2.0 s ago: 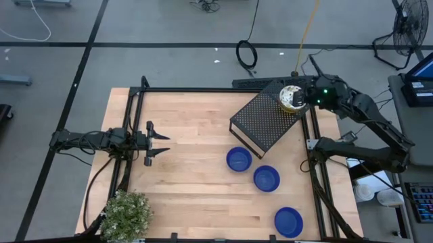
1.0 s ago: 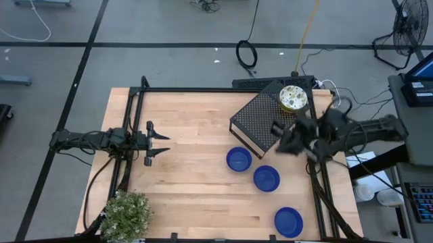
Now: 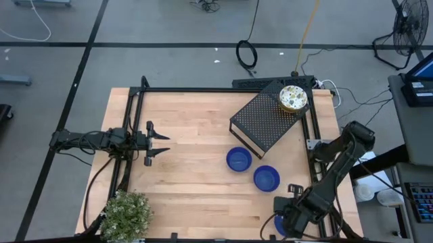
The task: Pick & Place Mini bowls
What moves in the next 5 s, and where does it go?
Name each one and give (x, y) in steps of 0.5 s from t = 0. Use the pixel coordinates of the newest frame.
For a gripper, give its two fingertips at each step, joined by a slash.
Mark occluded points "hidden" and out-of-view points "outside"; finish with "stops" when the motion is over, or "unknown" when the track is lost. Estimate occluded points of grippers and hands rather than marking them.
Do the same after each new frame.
blue mini bowl: (288, 222) (288, 224) (288, 225) (286, 219) (284, 215) (282, 216) (279, 218) (277, 219) (266, 217) (255, 214) (242, 208)
right gripper: (286, 233)/(281, 225) (287, 228)/(282, 219) (286, 223)/(283, 214) (284, 218)/(281, 210) (282, 215)/(279, 209) (280, 214)/(278, 209) (278, 213)/(277, 209) (276, 212)/(275, 209) (267, 209)/(265, 206) (258, 206)/(256, 204) (244, 198)/(242, 196)

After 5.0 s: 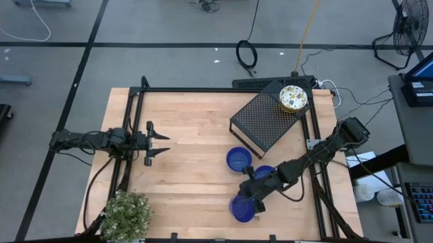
blue mini bowl: (242, 208) (226, 194) (209, 174) (204, 135) (230, 110) (253, 113) (260, 119) stops
right gripper: (244, 198)/(242, 196) (225, 182)/(223, 180) (210, 160)/(209, 158) (209, 123)/(209, 121) (238, 110)/(239, 108) (260, 115)/(263, 113) (267, 119)/(271, 117) (266, 121)/(273, 119) (262, 121)/(272, 120) (256, 141)/(257, 134) (250, 184)/(247, 175)

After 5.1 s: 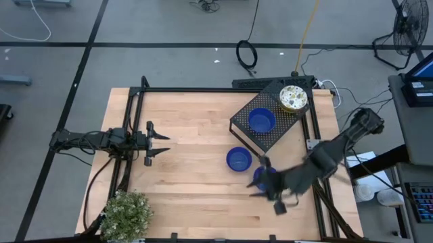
right gripper: (249, 196)/(246, 187) (265, 200)/(259, 193) (267, 196)/(260, 189) (268, 193)/(261, 186) (268, 192)/(261, 185) (268, 192)/(261, 185) (268, 191)/(262, 184) stops

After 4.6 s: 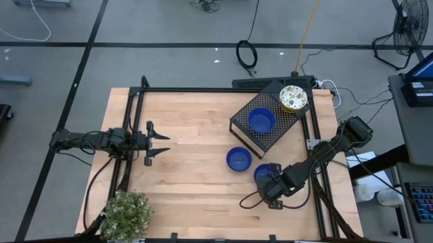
blue mini bowl: (267, 177) (267, 177) (267, 177) (268, 177) (261, 181) (245, 180) (246, 144) (260, 111) (261, 114) stops
right gripper: (268, 189)/(263, 184) (267, 188)/(264, 185) (267, 188)/(265, 185) (267, 188)/(265, 186) (262, 192)/(261, 190) (252, 191)/(251, 189) (251, 157)/(251, 155) (260, 123)/(260, 120) (261, 125)/(261, 122) stops

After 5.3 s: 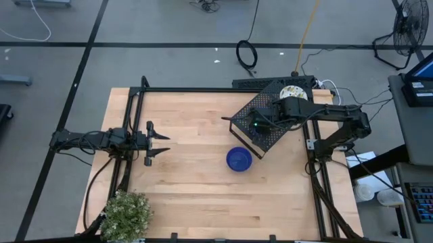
blue mini bowl: (239, 159) (239, 159) (239, 159) (239, 159) (239, 159) (239, 159) (239, 159) (239, 159) (239, 159) (244, 162) (252, 169)
right gripper: (261, 128)/(261, 125) (261, 128)/(261, 126) (261, 129)/(261, 126) (260, 130)/(260, 125) (259, 132)/(259, 122) (242, 141)/(241, 130) (230, 168)/(228, 158) (232, 180)/(229, 171) (242, 174)/(238, 166) (249, 173)/(247, 167) (256, 178)/(254, 175)

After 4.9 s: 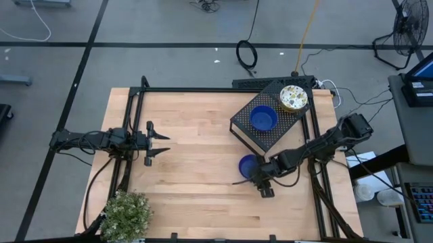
blue mini bowl: (251, 167) (255, 174) (253, 175) (254, 166) (257, 155) (264, 129) (271, 108) (265, 109) (264, 113) (265, 115) (264, 117)
right gripper: (254, 175)/(253, 173) (258, 183)/(257, 181) (257, 184)/(255, 182) (258, 176)/(257, 174) (260, 166)/(259, 164) (264, 142)/(263, 139) (269, 120)/(268, 117) (264, 120)/(264, 117) (264, 123)/(264, 120) (265, 126)/(265, 123) (265, 127)/(265, 121)

